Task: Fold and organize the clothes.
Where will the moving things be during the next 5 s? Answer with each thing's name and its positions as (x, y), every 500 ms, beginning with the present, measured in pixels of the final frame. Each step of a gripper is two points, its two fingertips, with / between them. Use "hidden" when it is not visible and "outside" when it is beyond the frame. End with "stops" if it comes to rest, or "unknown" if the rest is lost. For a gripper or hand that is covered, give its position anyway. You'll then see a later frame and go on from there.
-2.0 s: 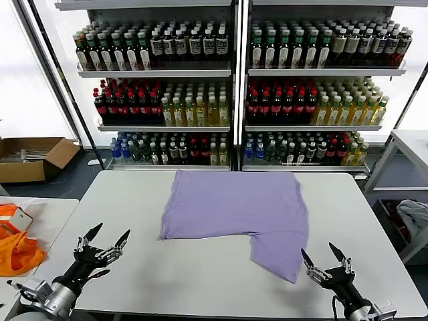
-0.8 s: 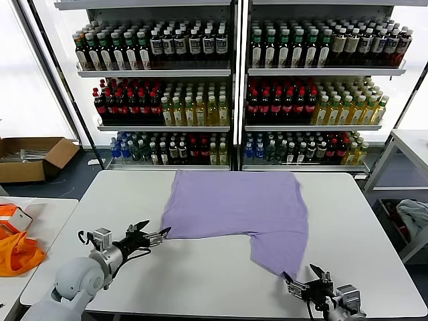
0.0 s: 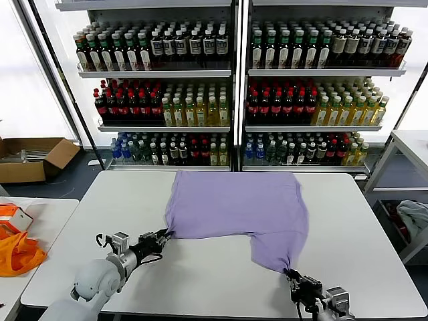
purple T-shirt: (242, 211) (241, 211) (236, 217) (237, 237) (233, 229) (226, 217) (226, 217) (226, 217) (228, 226) (230, 236) (231, 246)
robot's left gripper: (170, 233)/(174, 235) (171, 233)/(172, 233) (164, 244)/(165, 244) (155, 268)/(156, 268) (150, 239)/(152, 239) (147, 212)/(149, 213) (138, 214)/(153, 216) (145, 228)/(162, 230) (154, 237)/(158, 237) (153, 251)/(154, 251) (148, 269)/(153, 270)
robot's right gripper: (287, 274)/(285, 275) (282, 266)/(281, 266) (289, 278)/(287, 278) (302, 295)/(300, 296) (299, 243)/(297, 243) (273, 202)/(271, 203) (284, 206)/(269, 212) (297, 237)/(277, 243) (292, 252)/(287, 253) (294, 263)/(292, 263) (307, 282)/(300, 284)

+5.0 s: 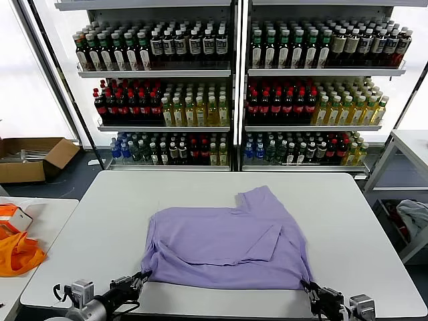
purple T-shirt: (231, 246) (231, 247) (231, 247) (231, 247) (231, 247) (231, 247) (231, 245) (230, 244) (229, 243) (229, 253) (231, 263)
robot's left gripper: (148, 269)/(153, 270) (122, 240)/(141, 245) (129, 207)/(149, 213) (145, 199)/(163, 203) (156, 206)/(173, 211) (166, 211)/(174, 213) (170, 211)/(171, 211) (167, 201)/(168, 201) (166, 204)/(167, 205) (162, 230)/(163, 230) (157, 254)/(162, 256)
robot's right gripper: (307, 282)/(300, 284) (325, 234)/(303, 239) (290, 190)/(270, 195) (269, 179)/(250, 183) (272, 182)/(254, 187) (269, 188)/(260, 191) (266, 189)/(265, 190) (266, 182)/(265, 182) (274, 189)/(272, 190) (281, 222)/(280, 222) (289, 250)/(285, 250)

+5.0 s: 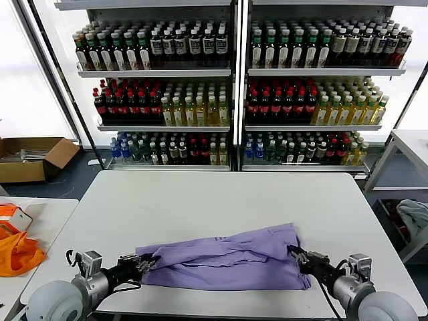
purple T-shirt: (231, 263) (231, 263) (231, 263) (229, 263) (202, 261) (147, 255) (119, 250) (134, 254) (140, 255) stops
robot's left gripper: (157, 254)/(162, 256) (142, 242)/(162, 248) (131, 255)/(157, 254) (141, 267)/(155, 264) (131, 259)/(133, 259) (40, 222)/(42, 222) (78, 203)/(80, 203) (132, 221)/(134, 221) (160, 241)/(166, 243) (132, 218)/(154, 222) (92, 227)/(118, 227)
robot's right gripper: (289, 250)/(285, 250) (317, 229)/(298, 231) (334, 226)/(308, 230) (334, 225)/(308, 229) (328, 222)/(303, 227) (320, 219)/(296, 225) (319, 223)/(294, 229) (320, 226)/(295, 231) (316, 230)/(291, 235) (313, 230)/(288, 235) (314, 227)/(289, 233)

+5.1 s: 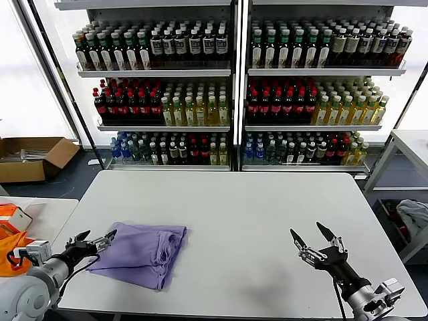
purple T-shirt: (140, 255) (144, 255) (129, 253) (87, 246) (46, 239) (73, 241) (135, 243) (161, 245) (162, 248) (161, 249) (184, 253)
robot's left gripper: (93, 231)/(118, 230) (107, 245)/(127, 243) (115, 248)/(121, 247) (89, 243)/(90, 243) (7, 215)/(10, 215) (90, 220)/(92, 220) (176, 228)/(178, 228) (177, 213)/(192, 212) (127, 197)/(154, 194) (113, 197)/(140, 194) (111, 199)/(138, 194)
robot's right gripper: (314, 225)/(289, 232) (318, 222)/(293, 229) (320, 221)/(294, 228) (319, 220)/(294, 228) (314, 220)/(289, 227) (316, 220)/(290, 228) (314, 225)/(287, 232) (276, 236)/(252, 241) (215, 246)/(192, 254) (197, 251)/(187, 255) (218, 256)/(217, 257)

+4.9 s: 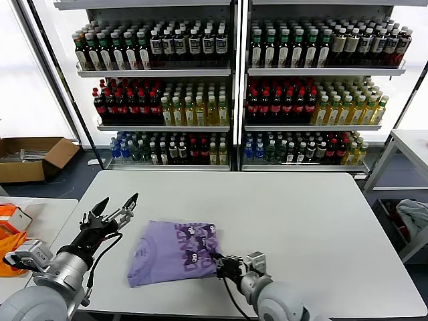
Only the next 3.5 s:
purple T-shirt: (175, 253) (219, 254) (226, 255) stops
robot's left gripper: (111, 198)/(138, 194) (116, 202)/(143, 198) (120, 200)/(147, 197) (119, 204)/(147, 201) (120, 203)/(147, 200) (107, 193)/(135, 192) (102, 195)/(129, 194) (99, 197)/(126, 196)
robot's right gripper: (210, 257)/(208, 258) (255, 255)/(254, 255) (272, 245)/(261, 249) (249, 234)/(226, 244) (237, 237)/(213, 248) (291, 199)/(265, 205) (324, 204)/(298, 206) (320, 210)/(295, 212)

